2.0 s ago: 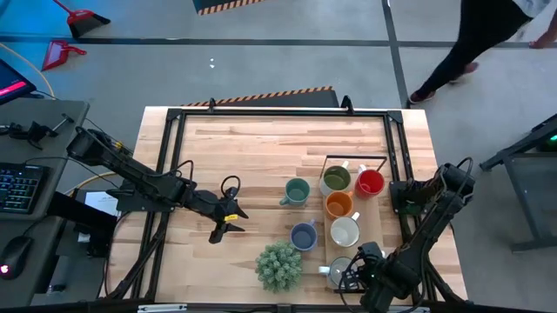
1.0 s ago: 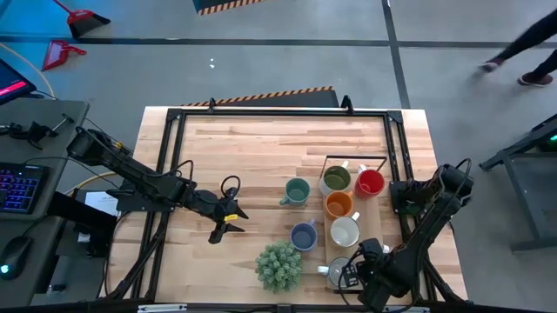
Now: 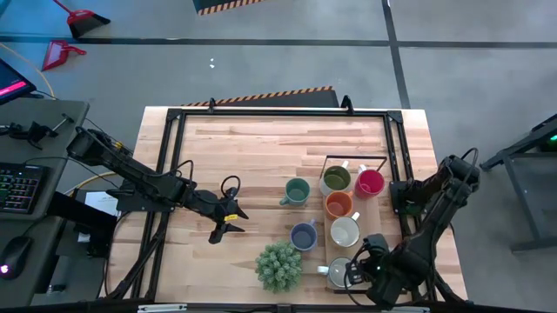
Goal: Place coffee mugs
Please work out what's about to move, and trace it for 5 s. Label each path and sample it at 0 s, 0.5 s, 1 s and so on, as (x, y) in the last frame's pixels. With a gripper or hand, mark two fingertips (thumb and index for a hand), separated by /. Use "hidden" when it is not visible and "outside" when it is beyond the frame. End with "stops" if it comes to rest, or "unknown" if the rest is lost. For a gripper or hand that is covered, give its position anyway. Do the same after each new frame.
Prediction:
robot's left gripper: (248, 220)/(245, 231) (248, 220)/(245, 231) (248, 220)/(245, 231) (234, 224)/(227, 236) (205, 207)/(200, 218) (211, 202)/(207, 213) stops
robot's right gripper: (363, 270)/(368, 269) (352, 248)/(356, 247) (307, 198)/(311, 196) (280, 164)/(284, 161) (275, 160)/(278, 157) (266, 174)/(268, 172) (260, 174)/(265, 169) (277, 175)/(282, 170) (281, 193)/(286, 188) (287, 197)/(293, 194) (294, 203)/(300, 198)

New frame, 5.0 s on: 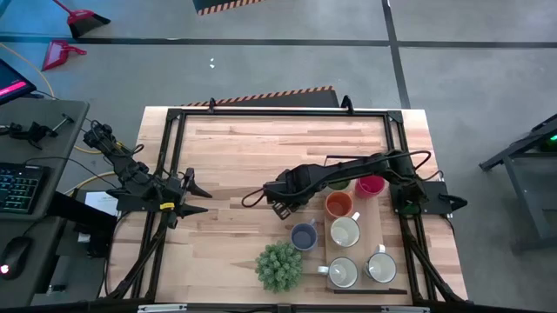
teal mug: hidden hidden hidden hidden hidden (302, 190) hidden hidden (372, 206) (374, 209) hidden
human hand: outside outside outside outside outside (513, 35)/(520, 47) (472, 84)/(470, 92) (472, 123)/(466, 130) (455, 142)/(447, 152) (445, 144)/(440, 155) (461, 144)/(454, 153)
robot's right gripper: (294, 203)/(300, 198) (291, 203)/(296, 199) (289, 209)/(294, 204) (290, 206)/(291, 205) (288, 190)/(288, 190) (291, 199)/(291, 199) (300, 208)/(300, 208) (338, 201)/(338, 201) (369, 207)/(369, 207) (373, 212)/(373, 212) (368, 218)/(368, 218)

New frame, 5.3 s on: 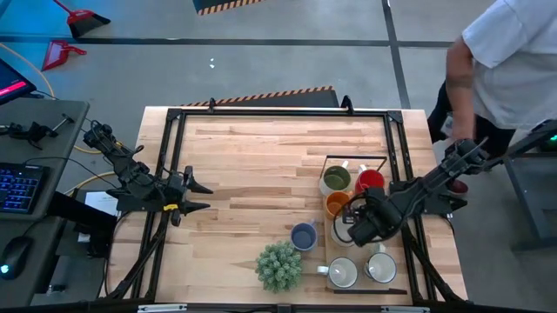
human hand: (470, 144)/(462, 151) (454, 144)/(448, 153) (439, 143)/(434, 155) stops
robot's right gripper: (366, 214)/(366, 214) (363, 209)/(363, 209) (360, 208)/(363, 208) (362, 210)/(369, 210) (360, 210)/(368, 210) (355, 204)/(363, 204) (316, 192)/(323, 189) (296, 211)/(301, 206) (295, 221)/(299, 214) (301, 230)/(304, 222) (299, 225)/(301, 217)

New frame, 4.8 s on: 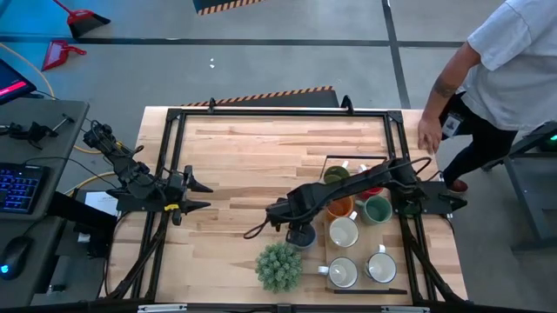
blue mug: (303, 235) (302, 235) (299, 232) (293, 222) (289, 215) (305, 226) (343, 225) (367, 228) (380, 232) (375, 234) (371, 234)
human hand: (440, 143)/(435, 153) (440, 143)/(435, 153) (471, 133)/(458, 142) (470, 141)/(459, 148) (464, 145)/(455, 151) (483, 136)/(463, 145) (530, 83)/(520, 105) (477, 122)/(468, 137) (445, 146)/(438, 156) stops
robot's right gripper: (299, 225)/(301, 217) (299, 228)/(301, 221) (299, 224)/(301, 219) (290, 206)/(290, 206) (298, 201)/(298, 201) (317, 219)/(317, 219) (355, 215)/(355, 215) (387, 216)/(387, 216) (390, 220)/(390, 220) (385, 225)/(385, 225) (378, 225)/(378, 225)

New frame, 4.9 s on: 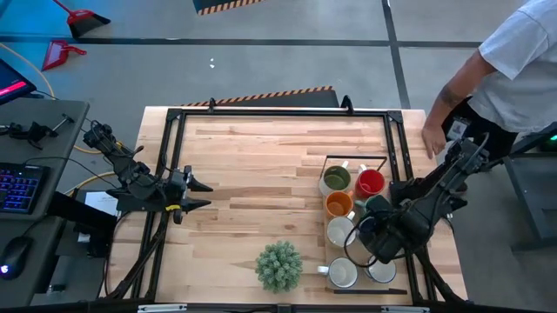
human hand: (445, 146)/(438, 156) (445, 145)/(438, 156) (445, 145)/(438, 156) (445, 145)/(438, 156) (453, 150)/(445, 162) (490, 148)/(481, 156) (471, 143)/(458, 149) (458, 146)/(446, 155) (447, 154)/(439, 165) (446, 150)/(439, 162) (446, 149)/(439, 161)
robot's right gripper: (379, 224)/(379, 224) (380, 230)/(380, 230) (378, 230)/(378, 230) (378, 232)/(378, 232) (378, 234)/(378, 234) stops

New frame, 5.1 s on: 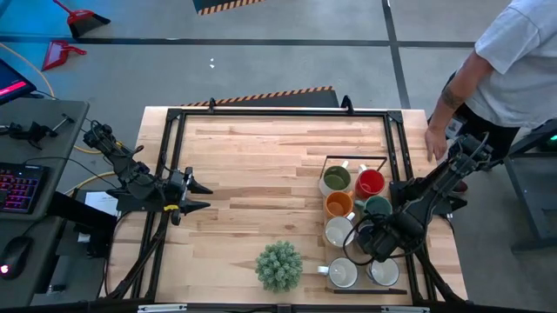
robot's right gripper: (374, 235)/(380, 232) (376, 237)/(381, 233) (373, 228)/(378, 224) (342, 239)/(345, 234) (315, 248)/(318, 242) (309, 250)/(313, 244) (313, 237)/(318, 233) (312, 234)/(317, 231) (318, 234)/(319, 234) stops

